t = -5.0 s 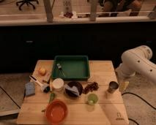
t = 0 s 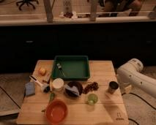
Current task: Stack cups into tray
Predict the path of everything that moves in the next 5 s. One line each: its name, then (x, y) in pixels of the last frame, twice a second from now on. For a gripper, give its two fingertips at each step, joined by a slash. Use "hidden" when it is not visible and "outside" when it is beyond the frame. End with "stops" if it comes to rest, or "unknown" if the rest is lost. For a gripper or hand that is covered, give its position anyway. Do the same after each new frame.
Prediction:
robot's right gripper: (128, 92)/(117, 77) (128, 93)/(116, 78) (127, 93)/(115, 79) (123, 93)/(110, 80) (121, 92)/(108, 80) (118, 91)/(109, 82) (114, 87)/(112, 86) (113, 87)/(112, 86) (114, 87)/(113, 87) (113, 87)/(112, 86) (111, 88)/(111, 87)

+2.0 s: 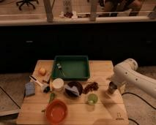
metal cup: (113, 88) (113, 88) (113, 88) (112, 88) (112, 89) (112, 89) (112, 89) (111, 90) (109, 91) (108, 91) (106, 92)
robot's right gripper: (121, 92)/(108, 80) (118, 91)/(109, 82) (114, 87)/(112, 86) (113, 87)/(112, 86) (114, 87)/(113, 87) (113, 87)/(112, 86) (111, 88)/(111, 87) (110, 88)/(109, 87) (108, 89)/(107, 88) (107, 89)/(106, 88) (105, 90)/(104, 89)

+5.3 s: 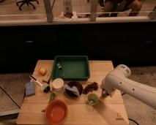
metal cup: (105, 92) (103, 93) (101, 94) (102, 93) (103, 92) (103, 91) (100, 93) (95, 95) (93, 96) stops
robot's right gripper: (105, 90)/(104, 90) (103, 92)/(101, 90) (104, 95)/(96, 89) (103, 94)/(97, 89) (102, 91)/(101, 90) (103, 90)/(102, 89) (98, 92)/(97, 91) (92, 95)/(91, 95) (91, 95)/(90, 94) (91, 94)/(90, 94) (96, 97)/(85, 92)

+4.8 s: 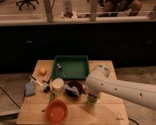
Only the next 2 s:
robot's right gripper: (94, 96)/(87, 93) (100, 98)/(83, 91) (100, 99)/(83, 91) (100, 100)/(84, 91) (100, 100)/(85, 89)

